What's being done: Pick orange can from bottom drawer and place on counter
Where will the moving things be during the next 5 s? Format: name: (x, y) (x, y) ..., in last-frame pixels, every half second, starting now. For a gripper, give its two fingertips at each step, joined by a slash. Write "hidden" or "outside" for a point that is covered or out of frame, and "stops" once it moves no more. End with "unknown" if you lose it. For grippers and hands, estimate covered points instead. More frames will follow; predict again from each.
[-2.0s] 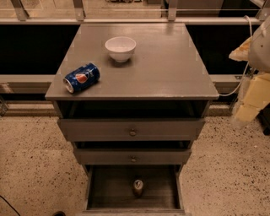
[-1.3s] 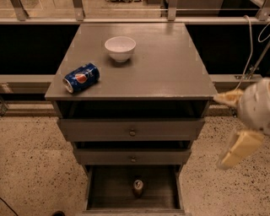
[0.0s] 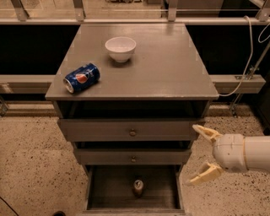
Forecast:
robot gripper: (193, 126)/(186, 184) (184, 127)/(169, 178) (179, 133)/(164, 181) (174, 140)/(161, 187) (167, 151)/(156, 195) (161, 162)/(152, 204) (159, 169)/(149, 208) (155, 172)/(145, 209) (150, 172)/(140, 207) (145, 172)/(136, 205) (142, 176)/(134, 200)

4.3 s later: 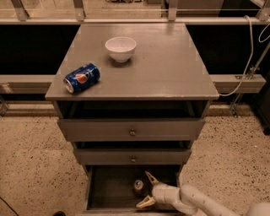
orange can: (138, 188) (138, 188) (137, 189) (135, 186) (136, 182) (143, 175) (155, 163) (167, 139) (178, 120) (177, 120) (178, 118)
robot gripper: (146, 172)/(137, 206) (143, 174)/(135, 202) (140, 180)/(134, 194) (138, 177)/(131, 191) (140, 173)/(133, 188) (146, 165)/(141, 182) (155, 151)/(154, 170) (166, 127)/(167, 148) (177, 107)/(179, 128) (175, 107)/(178, 128) (175, 104)/(180, 127)

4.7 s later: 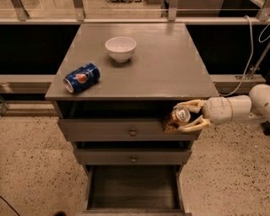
orange can: (177, 120) (178, 117) (178, 103) (176, 84) (179, 65) (181, 56) (179, 62) (178, 65) stops
robot gripper: (175, 107)/(178, 128) (175, 103)/(181, 126) (175, 87)/(181, 110) (175, 66)/(180, 88) (179, 47)/(181, 68) (181, 39)/(182, 58) (181, 46)/(178, 62) (180, 51)/(177, 65) (180, 51)/(176, 65) (182, 45)/(181, 69) (188, 33)/(193, 70)

